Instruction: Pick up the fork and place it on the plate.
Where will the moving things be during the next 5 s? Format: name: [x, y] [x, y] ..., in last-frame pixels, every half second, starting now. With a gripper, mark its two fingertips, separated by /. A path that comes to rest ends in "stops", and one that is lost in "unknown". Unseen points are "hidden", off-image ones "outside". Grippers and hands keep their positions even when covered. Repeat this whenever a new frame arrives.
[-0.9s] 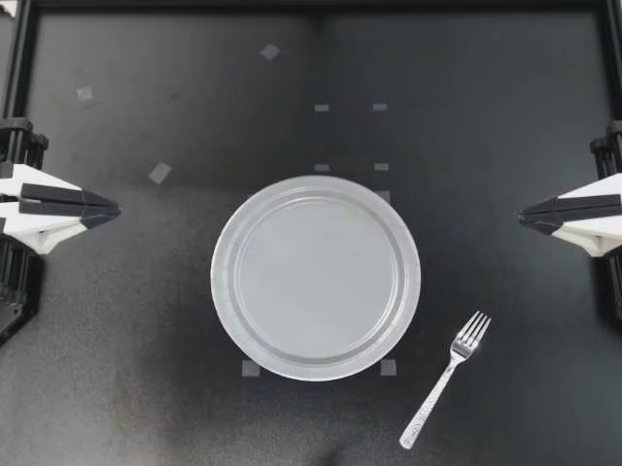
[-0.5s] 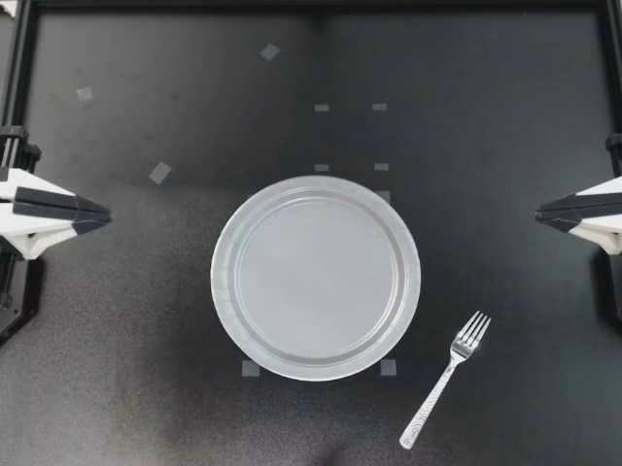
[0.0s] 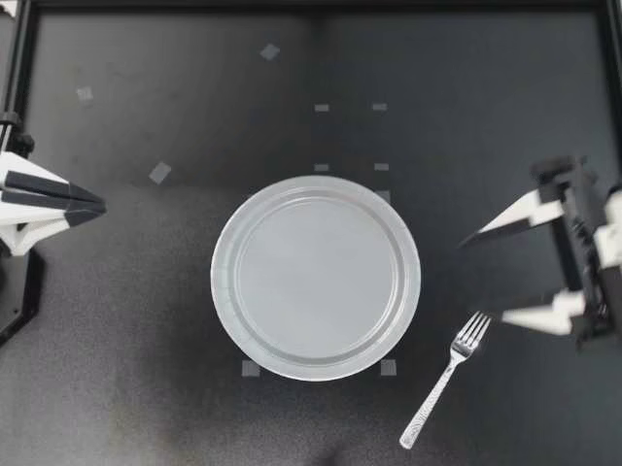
silver fork: [448, 377] [448, 377] [448, 377] [448, 377] [448, 377] [448, 376] [446, 376] [424, 358] [347, 271] [304, 270] [262, 269]
robot's left gripper: [89, 197]/[86, 209] [89, 167]/[76, 227] [103, 175]/[92, 231] [105, 178]/[94, 233] [106, 180]/[95, 234] [107, 181]/[96, 235] [106, 181]/[95, 235] [107, 184]/[96, 236] [127, 137]/[128, 236] [129, 140]/[135, 239] [141, 151]/[168, 186]
robot's right gripper: [482, 312]/[463, 231] [480, 376]/[446, 333] [458, 410]/[422, 374] [463, 397]/[430, 361] [457, 387]/[428, 354] [456, 382]/[432, 355] [458, 376]/[441, 357] [432, 375]/[428, 370] [347, 258]/[346, 249] [330, 249]/[331, 243] [293, 243]/[292, 244]

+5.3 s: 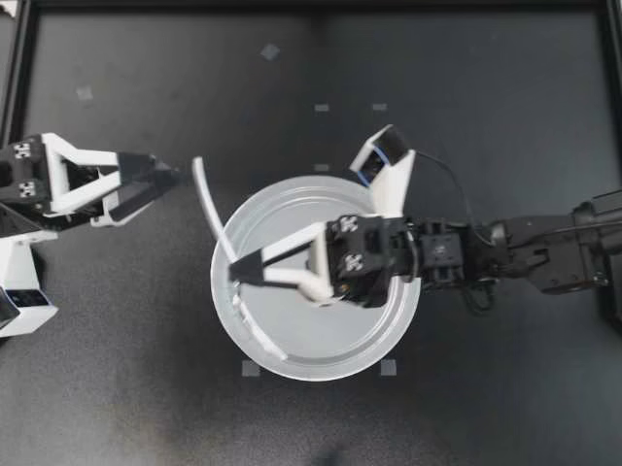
silver fork: [236, 269] [225, 274] [214, 279] [207, 282] [204, 281] [198, 285] [179, 302] [190, 297] [202, 295] [199, 301] [196, 299]
robot's left gripper: [130, 158]/[167, 173] [139, 162]/[166, 192] [144, 166]/[167, 193] [156, 182]/[163, 194] [155, 188]/[157, 192] [150, 195]/[152, 200] [118, 281]/[115, 291] [118, 291]/[117, 301] [129, 317]/[130, 325] [132, 318]/[134, 326] [131, 300]/[142, 349]
robot's right gripper: [248, 263]/[247, 265] [227, 281]/[227, 283] [219, 283]/[219, 284] [214, 276]/[214, 277] [212, 272]/[213, 275] [211, 237]/[209, 238] [314, 184]/[307, 171] [309, 192]/[302, 178] [308, 196]/[300, 181] [305, 199]/[299, 185] [304, 201]/[298, 186]

